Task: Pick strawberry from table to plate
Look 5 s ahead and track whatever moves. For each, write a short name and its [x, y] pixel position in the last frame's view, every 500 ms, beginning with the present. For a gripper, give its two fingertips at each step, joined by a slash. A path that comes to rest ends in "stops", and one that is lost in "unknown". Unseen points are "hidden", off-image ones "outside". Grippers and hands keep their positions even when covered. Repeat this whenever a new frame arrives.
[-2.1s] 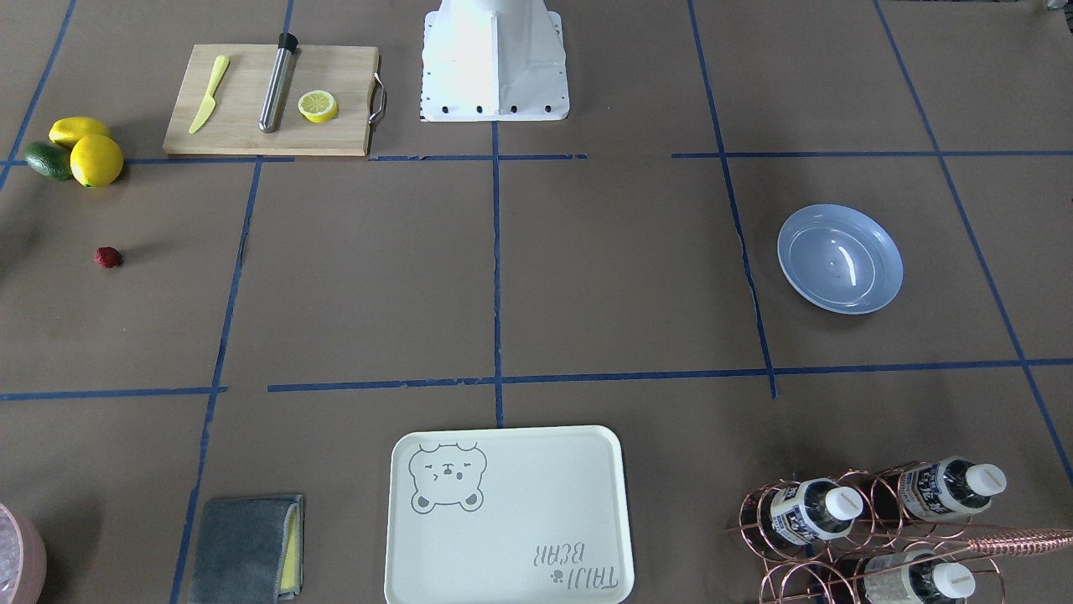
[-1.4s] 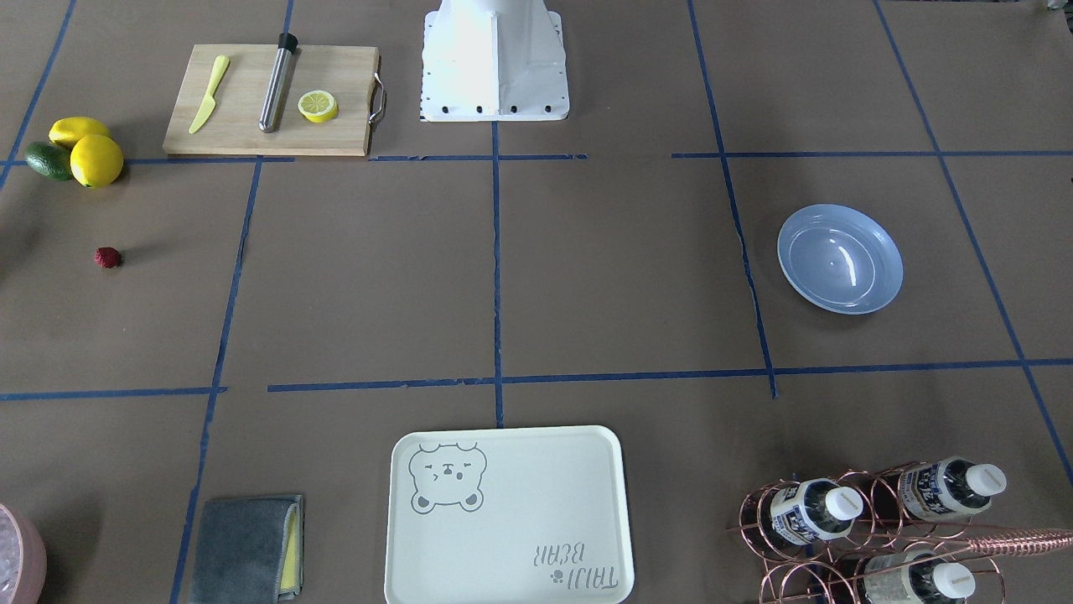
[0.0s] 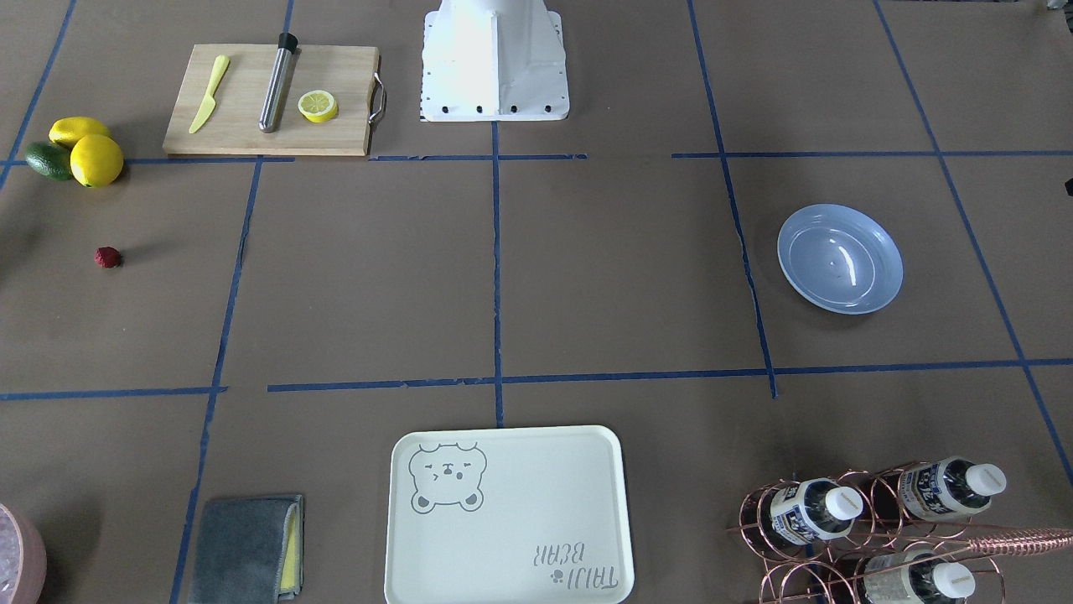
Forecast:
blue plate: [840, 258] [840, 258] [840, 258] [839, 258] [807, 256] [699, 247] [592, 238] [519, 244] [497, 265] [490, 271] [490, 273]
robot's left gripper: outside/[1067, 192] [1019, 239]/[965, 225] [929, 262]/[883, 253] [909, 268]/[874, 261] [880, 265]/[876, 264] [816, 247]/[814, 246] [633, 238]/[630, 237] [572, 249]/[569, 248] [553, 268]/[550, 268] [546, 272]/[542, 271] [566, 264]/[528, 254]

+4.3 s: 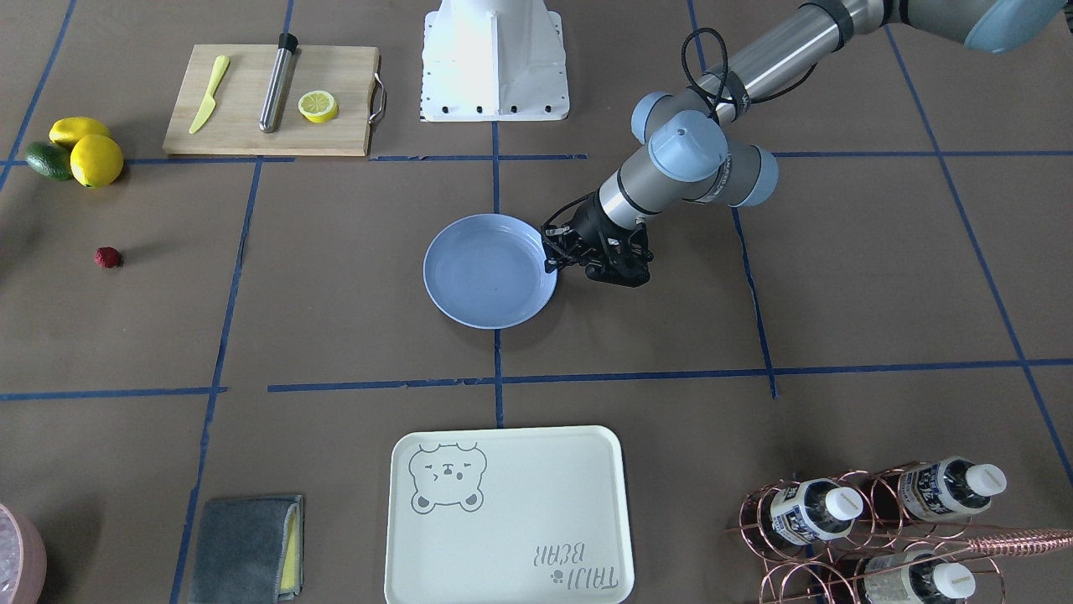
red strawberry: [107, 257] [107, 257] [107, 257] [107, 257] [109, 256] [112, 254] [115, 252] [207, 255] [335, 261] [463, 266] [484, 267]
robot's left gripper: [546, 272]/[544, 271] [554, 270]/[531, 265] [591, 261]/[552, 252] [616, 262]/[578, 253] [618, 263]/[579, 254] [618, 263]/[579, 254] [618, 263]/[580, 253] [635, 260]/[597, 250] [729, 253]/[690, 240] [791, 247]/[750, 234] [796, 247]/[755, 234]
robot's right gripper: outside outside [54, 225]/outside [128, 240]/[69, 245] [143, 254]/[85, 258] [140, 263]/[89, 266] [131, 262]/[111, 264] [211, 250]/[192, 251] [402, 250]/[385, 249] [497, 277]/[479, 274] [506, 277]/[488, 274]

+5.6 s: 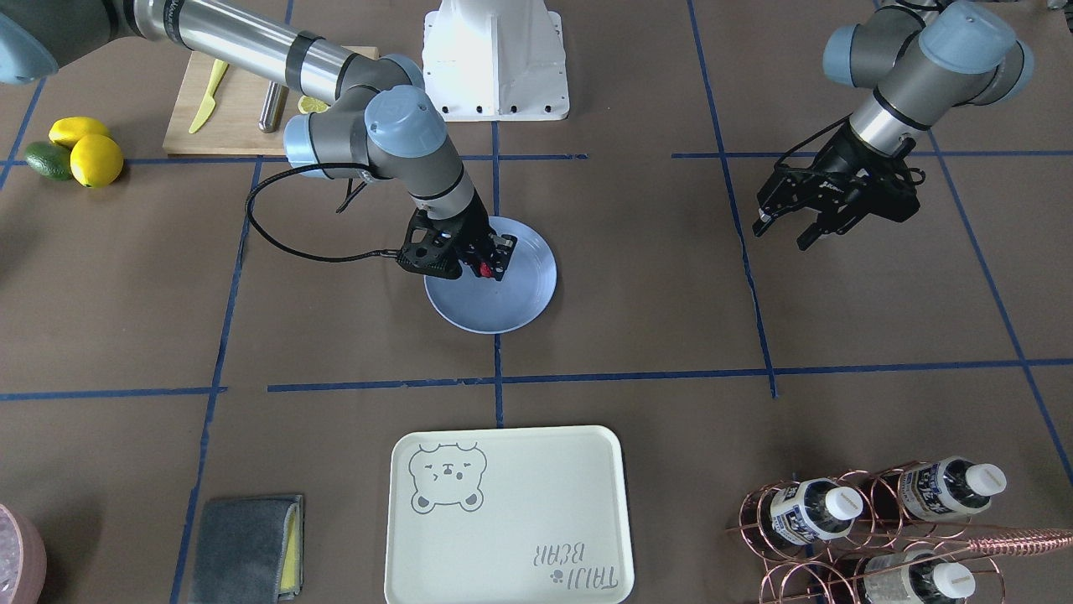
robot's left gripper: [796, 248]/[754, 235] [795, 248]/[753, 235] [794, 249]/[752, 235] [801, 249]/[759, 235] [865, 257]/[819, 241] [973, 260]/[923, 242] outside/[1029, 213] outside outside outside outside
robot's right gripper: [503, 279]/[486, 276] [502, 284]/[485, 281] [511, 285]/[472, 277] [499, 267]/[447, 257] [339, 241]/[283, 237] [92, 253]/[26, 259] outside outside stops

